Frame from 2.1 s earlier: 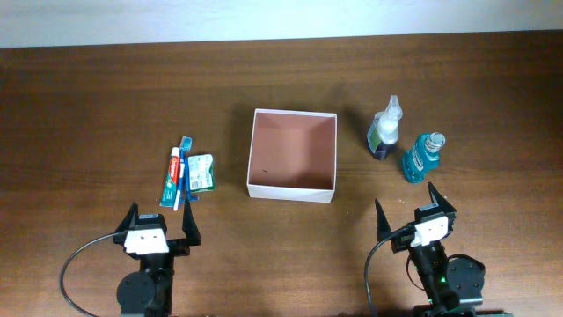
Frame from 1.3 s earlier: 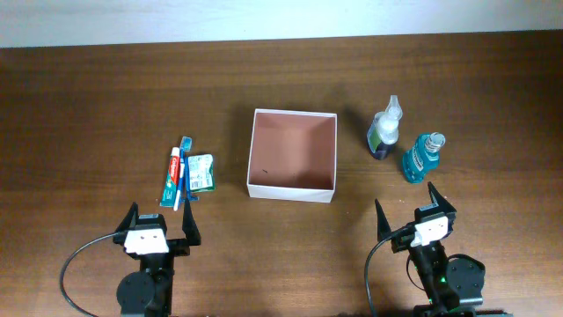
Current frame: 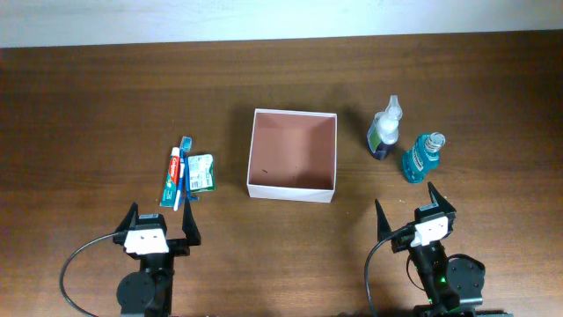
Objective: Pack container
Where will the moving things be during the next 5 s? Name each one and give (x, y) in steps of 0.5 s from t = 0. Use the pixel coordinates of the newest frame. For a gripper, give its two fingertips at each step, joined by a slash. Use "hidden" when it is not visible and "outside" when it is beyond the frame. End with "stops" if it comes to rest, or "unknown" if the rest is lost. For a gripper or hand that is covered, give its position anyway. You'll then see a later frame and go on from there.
robot's left gripper: (137, 204)/(185, 200) (145, 202)/(193, 202) (181, 198)/(224, 215) (166, 171)/(212, 184) (181, 160)/(221, 164) (181, 164)/(220, 165) (175, 162)/(212, 160) (179, 162)/(219, 159) (184, 168)/(213, 164) (184, 176)/(211, 170) (189, 175)/(220, 170)

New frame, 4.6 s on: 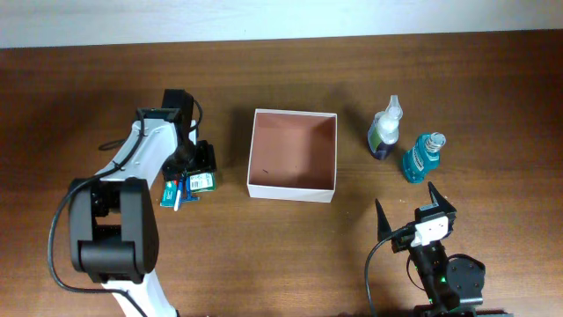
green and white soap packet: (201, 173) (204, 173) (206, 173) (207, 173) (208, 172) (208, 171) (209, 172) (209, 173) (208, 174) (207, 166) (213, 153)
robot's left gripper: (184, 177)/(212, 171) (191, 175)/(222, 170) (193, 173)/(223, 171) (199, 173)/(217, 172) (201, 175)/(216, 174) (200, 172)/(214, 171) (198, 173)/(216, 171) (194, 177)/(222, 174) (199, 177)/(217, 175) (196, 172)/(215, 171) (197, 156)/(217, 153)

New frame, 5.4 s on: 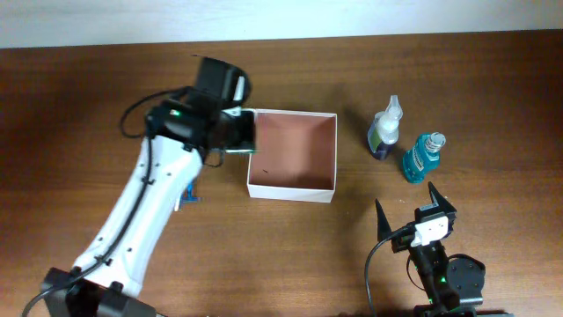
green and white soap packet: (238, 131) (274, 135) (276, 146) (276, 152) (276, 149) (274, 151) (273, 153) stops
robot's left gripper: (227, 132)/(248, 132) (262, 132)/(283, 136) (265, 142)/(284, 146) (267, 150)/(285, 154) (266, 148)/(283, 151) (263, 149)/(279, 152) (262, 149)/(279, 151) (260, 152)/(279, 154) (265, 140)/(277, 141) (247, 138)/(247, 138) (239, 142)/(239, 142)

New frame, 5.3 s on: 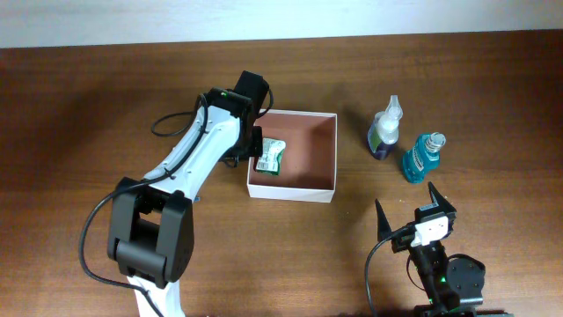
robot's left gripper: (239, 156)/(239, 156) (241, 168)/(241, 168) (248, 173)/(248, 173) (249, 176)/(249, 176) (221, 169)/(222, 169) (192, 172)/(209, 170) (183, 180)/(200, 177) (184, 183)/(201, 181) (188, 184)/(199, 183) stops

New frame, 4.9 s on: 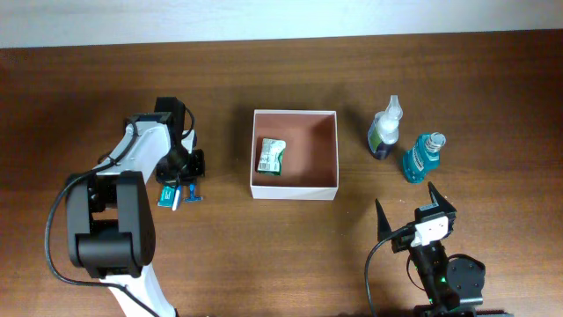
blue razor: (192, 180) (191, 174) (237, 142) (269, 136) (272, 145) (270, 151) (267, 155) (265, 158) (263, 164) (258, 164) (257, 163)
robot's left gripper: (192, 183)/(195, 183) (192, 178)/(194, 177) (229, 139)/(232, 139) (271, 138)/(274, 138) (273, 145)/(276, 146) (269, 154)/(272, 154) (265, 154)/(268, 154) (262, 157)/(265, 157) (262, 163)/(265, 163) (260, 164)/(267, 164) (255, 147)/(269, 148)

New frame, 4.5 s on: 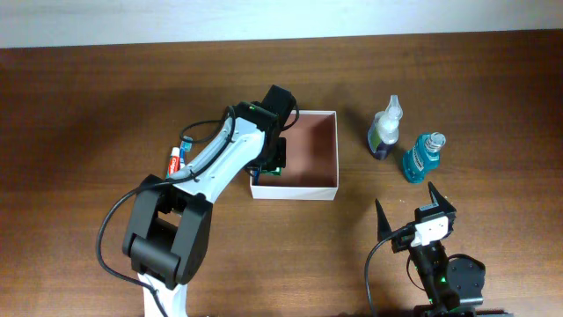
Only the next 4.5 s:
robot's left gripper: (260, 164)/(267, 164) (255, 147)/(269, 148) (183, 145)/(213, 148) (176, 165)/(197, 167) (180, 174)/(193, 174) (184, 174)/(195, 175) stops

